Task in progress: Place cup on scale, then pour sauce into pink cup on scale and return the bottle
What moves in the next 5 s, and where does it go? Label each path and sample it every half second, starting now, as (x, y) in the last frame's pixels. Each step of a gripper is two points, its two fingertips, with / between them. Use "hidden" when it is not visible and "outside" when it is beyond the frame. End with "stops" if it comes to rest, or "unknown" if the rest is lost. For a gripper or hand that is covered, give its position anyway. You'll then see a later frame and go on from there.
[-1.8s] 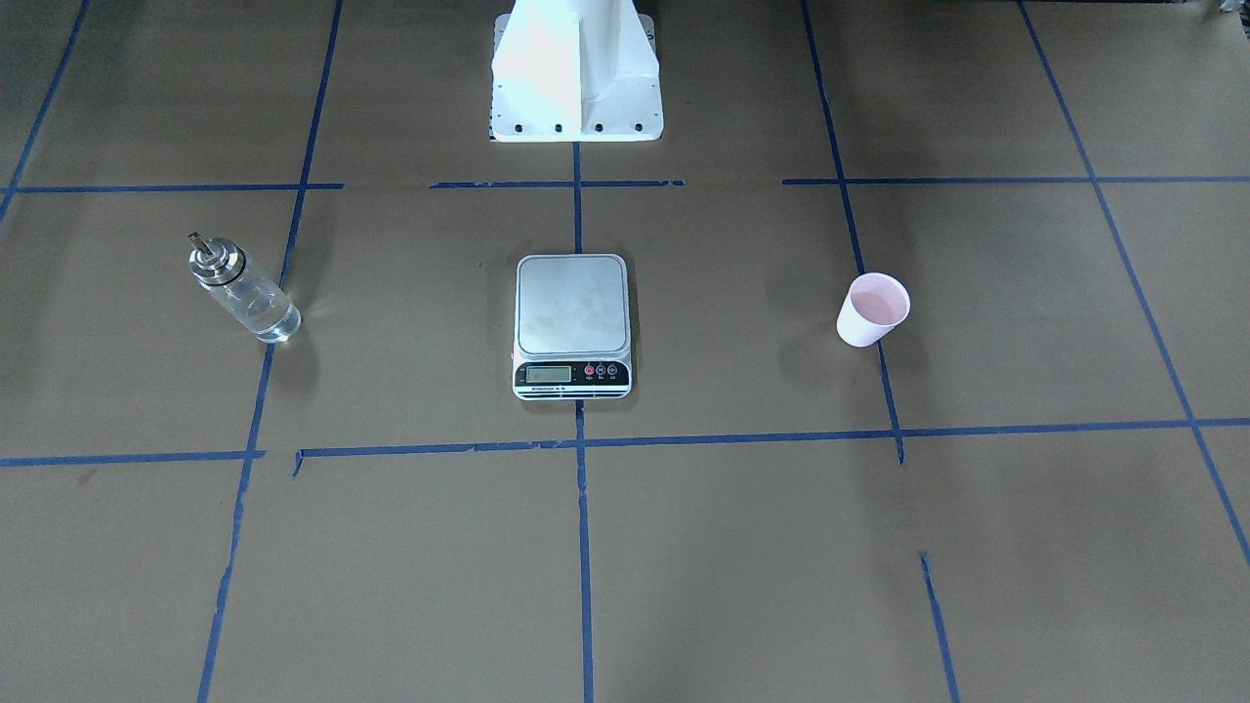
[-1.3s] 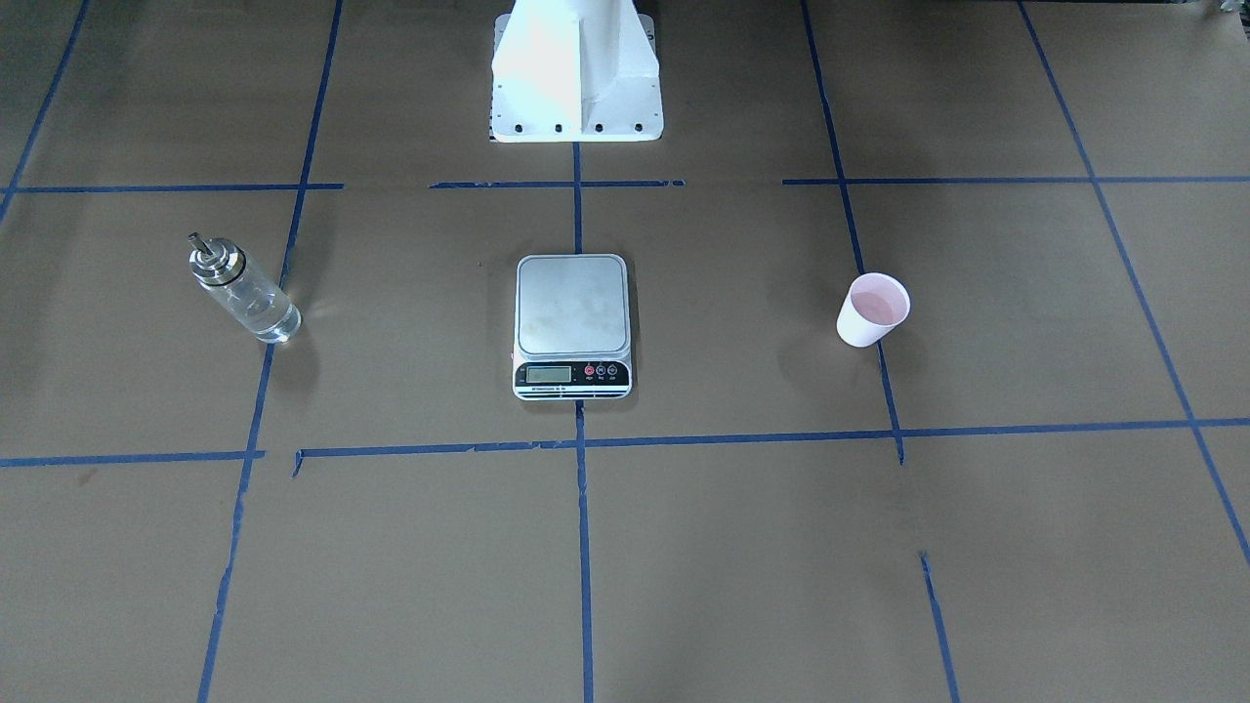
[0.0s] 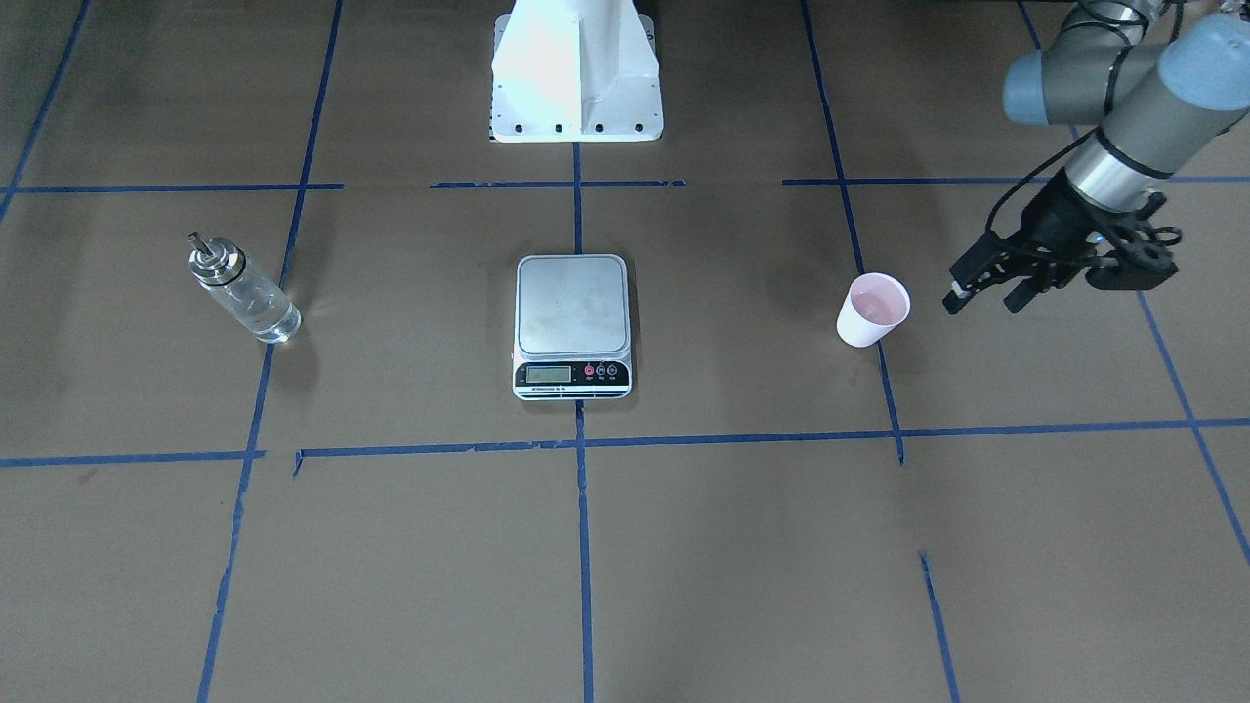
pink cup: (873, 311) (873, 311) (873, 309) (871, 303) (869, 298) (783, 283) (664, 275) (571, 274) stops
robot's left gripper: (1011, 312)/(953, 312) (942, 297)/(888, 303) (930, 295)/(876, 301) (913, 301)/(878, 305) (897, 299)/(895, 299) (829, 281)/(827, 282) (665, 259)/(663, 260) (597, 267)/(595, 268) (594, 266)/(592, 267) (595, 270)/(588, 272) (623, 241)/(559, 257)

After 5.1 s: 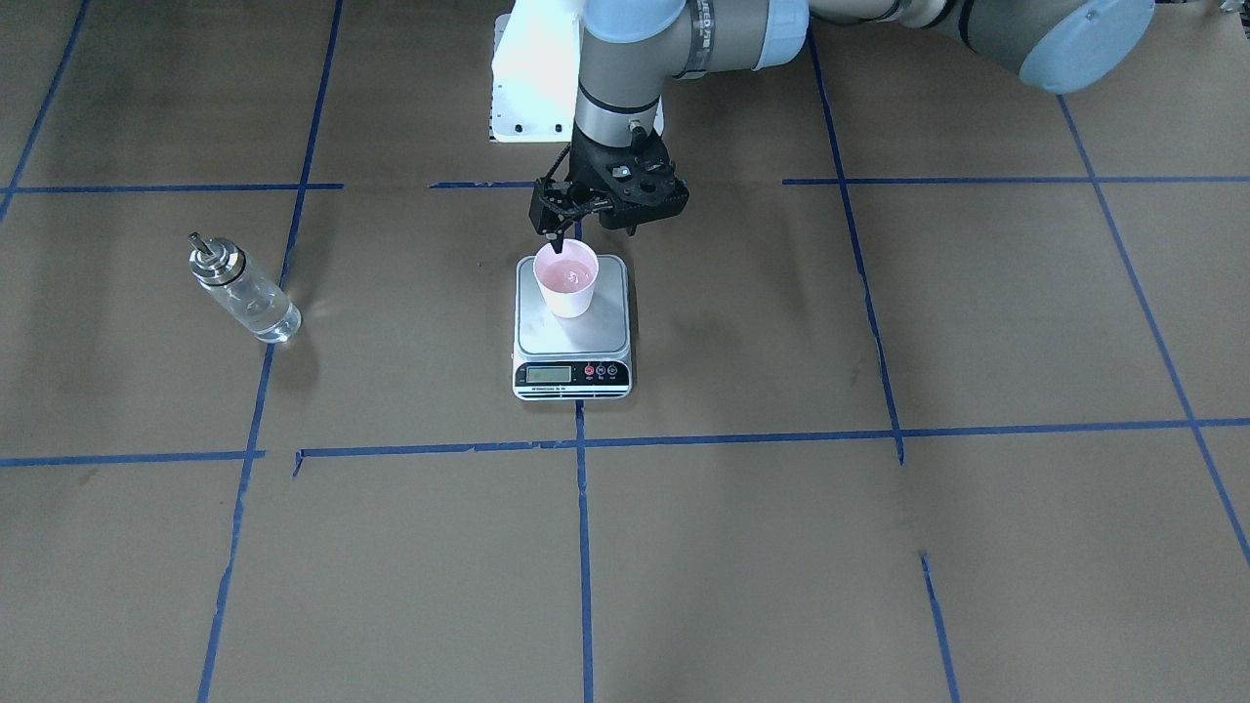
robot's left gripper: (623, 238)/(557, 253) (653, 243)/(579, 254) (778, 267)/(696, 276) (1000, 285)/(898, 290) outside/(1136, 302) outside outside outside outside stops
robot's right gripper: outside outside (186, 140)/(103, 140) (269, 167)/(191, 160) (257, 207)/(184, 192) (266, 237)/(196, 221) (290, 260)/(221, 244) (295, 276)/(225, 259) (296, 285)/(227, 268) (287, 295)/(218, 276) (291, 309)/(221, 290)

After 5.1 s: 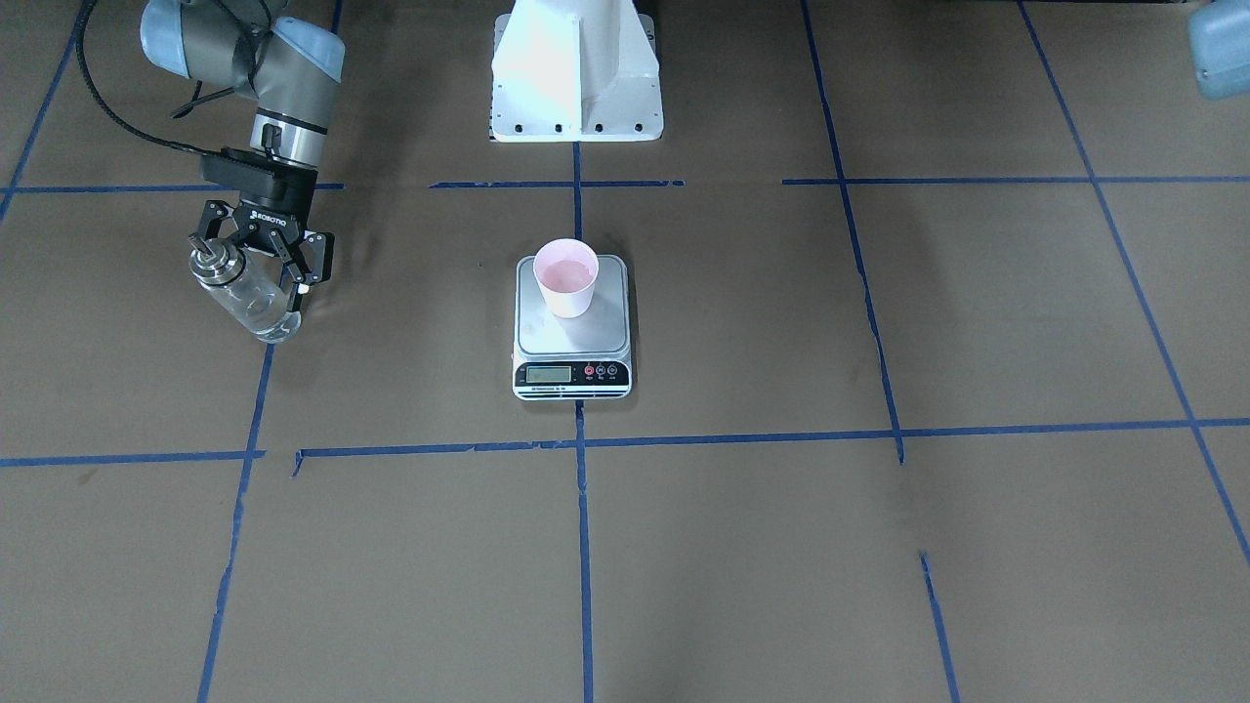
clear glass bottle with metal spout: (248, 291) (241, 290) (235, 289) (265, 274) (302, 260) (335, 258) (363, 258) (390, 260) (413, 271) (435, 281) (435, 284)
robot's right gripper: (291, 311)/(221, 291) (282, 318)/(214, 297) (262, 322)/(209, 307) (283, 302)/(222, 292) (339, 298)/(272, 292) (370, 293)/(302, 291) (395, 287)/(341, 287) (401, 289)/(357, 286) (412, 306)/(379, 301) (435, 313)/(414, 304) (427, 313)/(418, 299)

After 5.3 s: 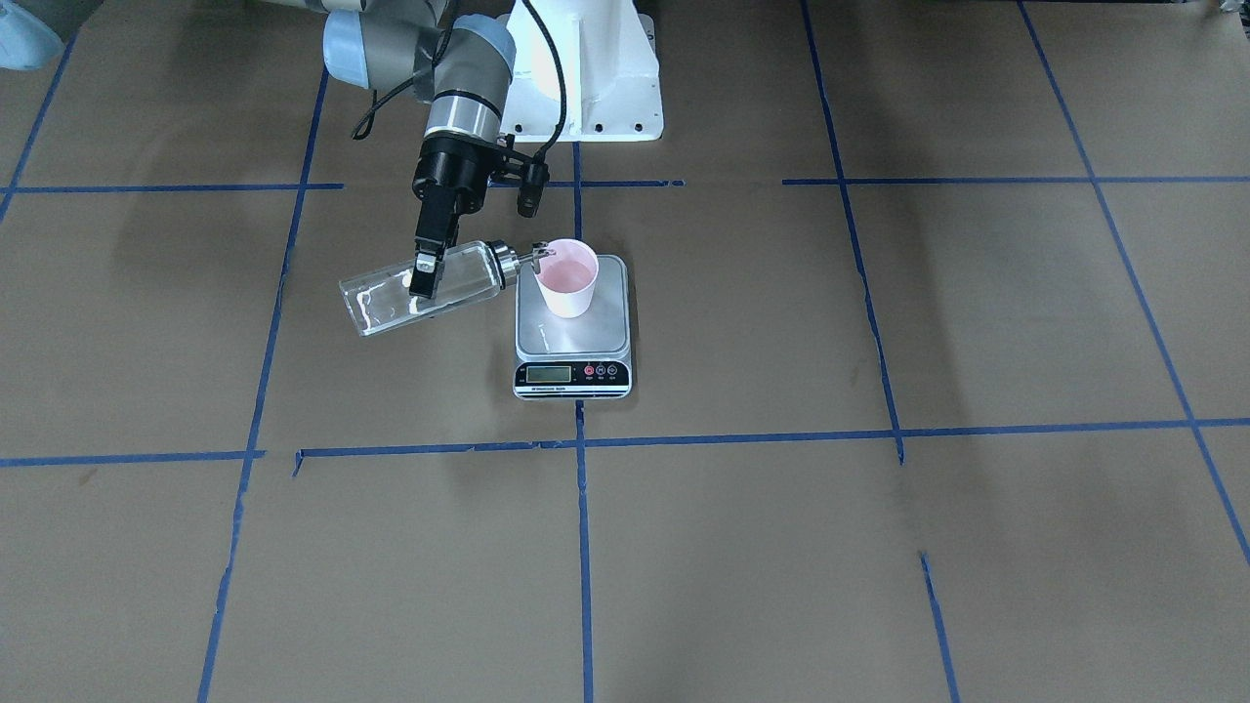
clear glass bottle with metal spout: (435, 285) (434, 282) (432, 279) (430, 276) (437, 275) (444, 275) (446, 275) (389, 267) (332, 259) (307, 265) (288, 274)
robot's right gripper: (424, 318)/(421, 302) (420, 314)/(425, 295) (413, 309)/(427, 289) (416, 309)/(426, 287) (418, 315)/(414, 294) (440, 313)/(417, 296) (470, 306)/(425, 300) (417, 321)/(359, 324) (368, 288)/(308, 305) (353, 269)/(300, 295) (335, 284)/(284, 311)

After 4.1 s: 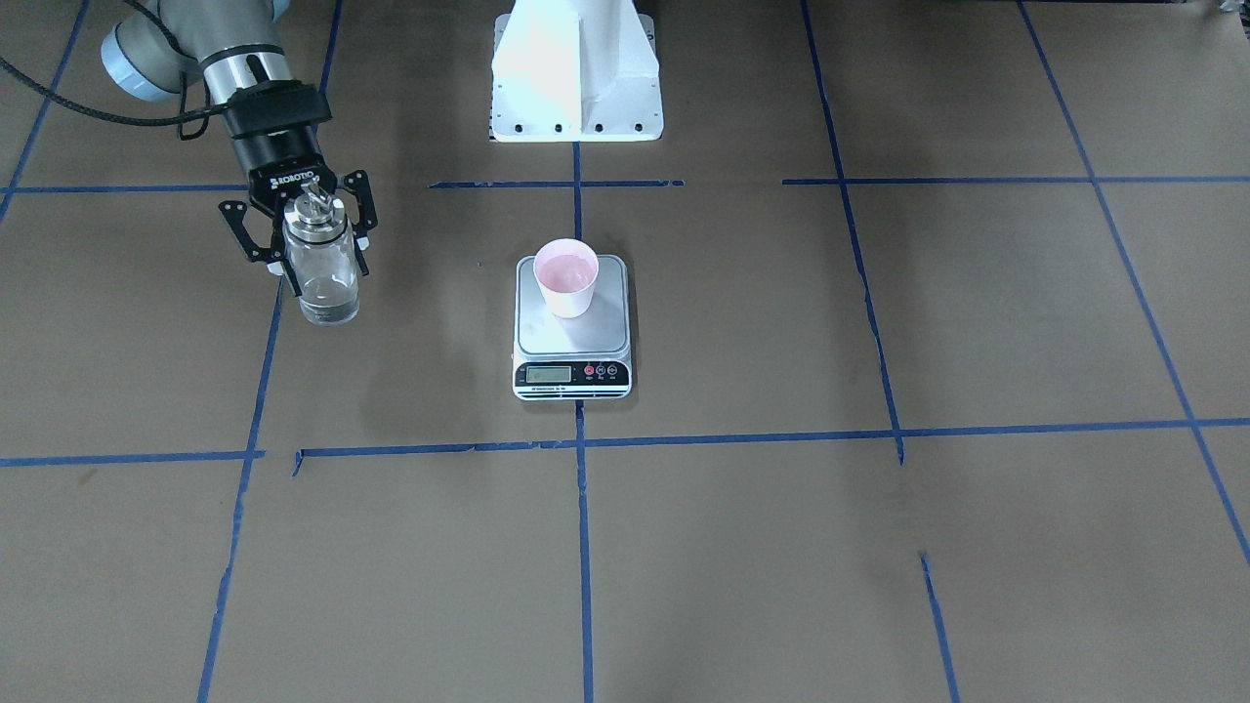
clear glass bottle with metal spout: (322, 258) (303, 267) (285, 276) (267, 286) (254, 300) (241, 313) stops
robot's right gripper: (364, 281)/(306, 300) (350, 272)/(297, 299) (333, 285)/(282, 312) (312, 297)/(261, 325) (302, 314)/(251, 341) (284, 324)/(234, 352) stops

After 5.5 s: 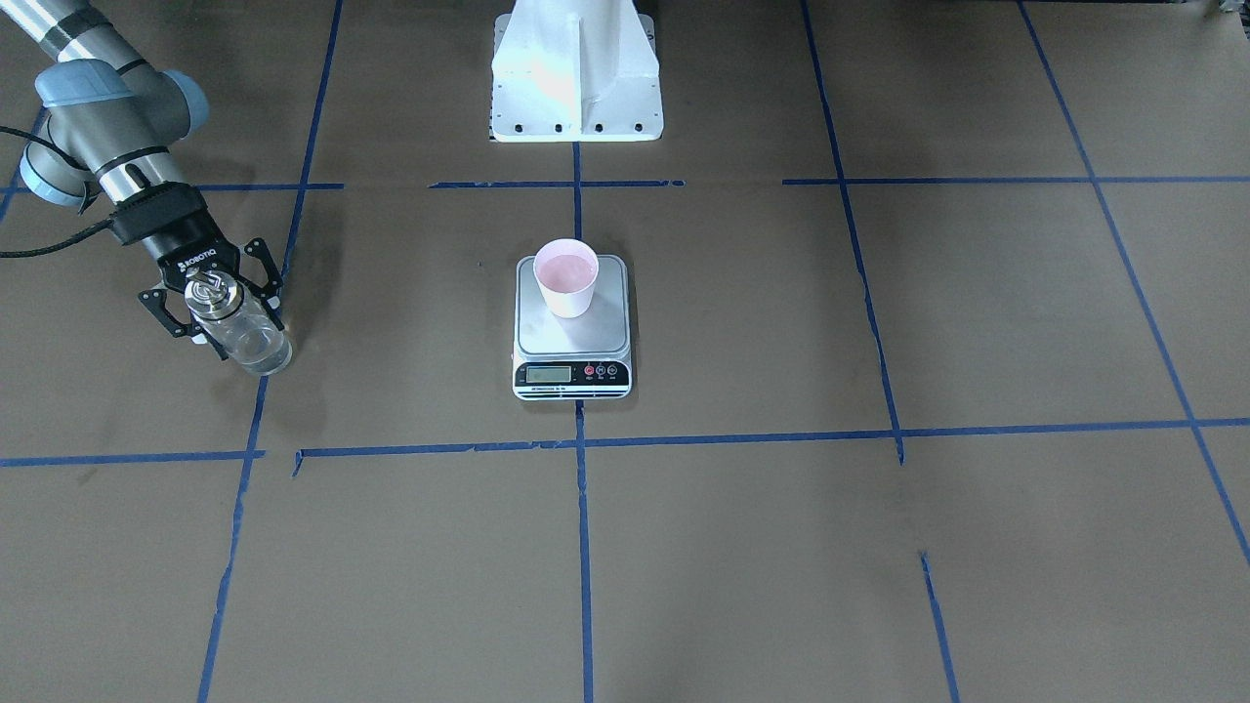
robot's right gripper: (282, 332)/(233, 359) (285, 333)/(236, 359) (291, 331)/(236, 360) (290, 325)/(222, 360) (285, 322)/(216, 357) (278, 307)/(209, 341) (254, 278)/(185, 310) (230, 230)/(163, 266) (197, 214)/(128, 249) (144, 211)/(72, 242) (85, 227)/(8, 244)

